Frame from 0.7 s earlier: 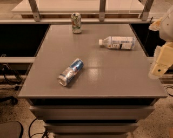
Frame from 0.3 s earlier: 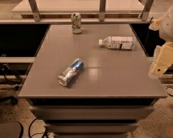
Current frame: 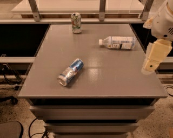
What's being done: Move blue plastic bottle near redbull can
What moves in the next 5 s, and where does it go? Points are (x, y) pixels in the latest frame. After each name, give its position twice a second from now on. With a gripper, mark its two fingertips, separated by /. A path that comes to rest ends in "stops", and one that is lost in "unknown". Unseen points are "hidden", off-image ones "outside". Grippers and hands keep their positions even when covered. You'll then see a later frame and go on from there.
clear plastic bottle with white cap: (119, 43) (119, 43) (119, 43) (119, 43) (119, 43) (119, 43) (119, 46) (118, 49) (117, 49) (118, 48) (119, 48)
robot gripper: (146, 73)/(144, 26) (140, 66)/(135, 26) (136, 62)/(130, 26) (135, 59)/(127, 27) (133, 57)/(124, 28) (127, 57)/(119, 32) (122, 56)/(117, 39) (119, 54)/(116, 44) (119, 54)/(115, 43) (120, 54)/(115, 42) (121, 54)/(116, 42)

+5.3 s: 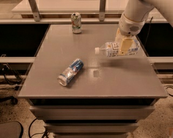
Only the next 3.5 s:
clear plastic bottle with white cap: (119, 49) (119, 51) (116, 54) (110, 59) (106, 66) (104, 70) (102, 72) (102, 74)
robot gripper: (121, 55)/(116, 43) (121, 58)/(116, 44) (118, 61)/(112, 47) (112, 67)/(107, 52) (108, 73)/(103, 58) (106, 78)/(101, 62) (104, 79)/(99, 64) (106, 84)/(99, 57)

